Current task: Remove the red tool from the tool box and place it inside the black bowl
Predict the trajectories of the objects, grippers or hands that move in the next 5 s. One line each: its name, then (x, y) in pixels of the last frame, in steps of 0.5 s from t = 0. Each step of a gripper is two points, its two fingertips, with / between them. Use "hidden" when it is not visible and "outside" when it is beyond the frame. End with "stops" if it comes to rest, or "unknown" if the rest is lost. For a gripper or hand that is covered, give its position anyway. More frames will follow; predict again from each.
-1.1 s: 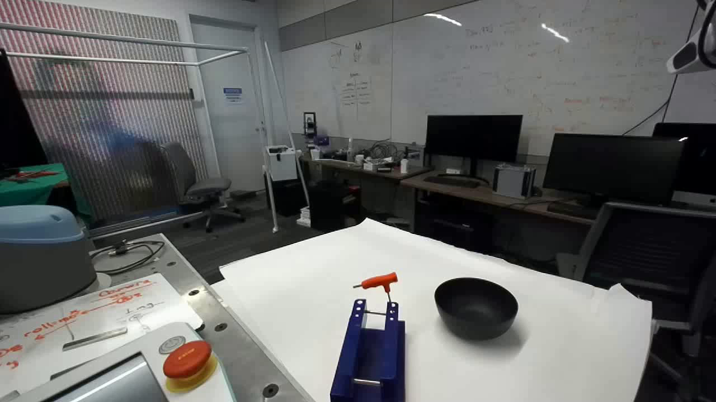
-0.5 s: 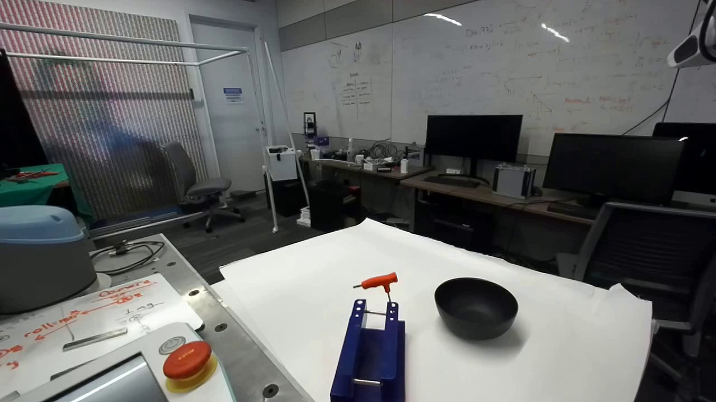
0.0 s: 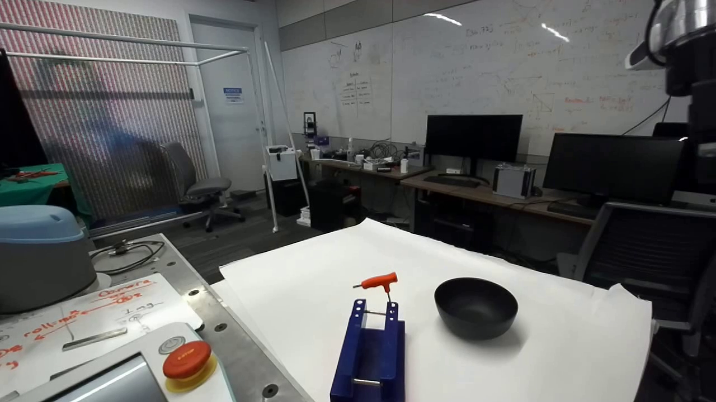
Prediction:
red T-handle hex key: (381, 290) (381, 290) (381, 290) (381, 290) (381, 290) (382, 290) (383, 288) (381, 252) (380, 217) (432, 242) (484, 268)
gripper: (709, 184)/(709, 181) (567, 189)/(558, 193) (481, 211)/(471, 225) (430, 233)/(417, 253) (401, 251)/(386, 273) (398, 267)/(383, 289) (394, 280)/(388, 290) (385, 261)/(381, 266) (389, 208)/(383, 213) (450, 228)/(444, 233) (491, 259)/(484, 265)

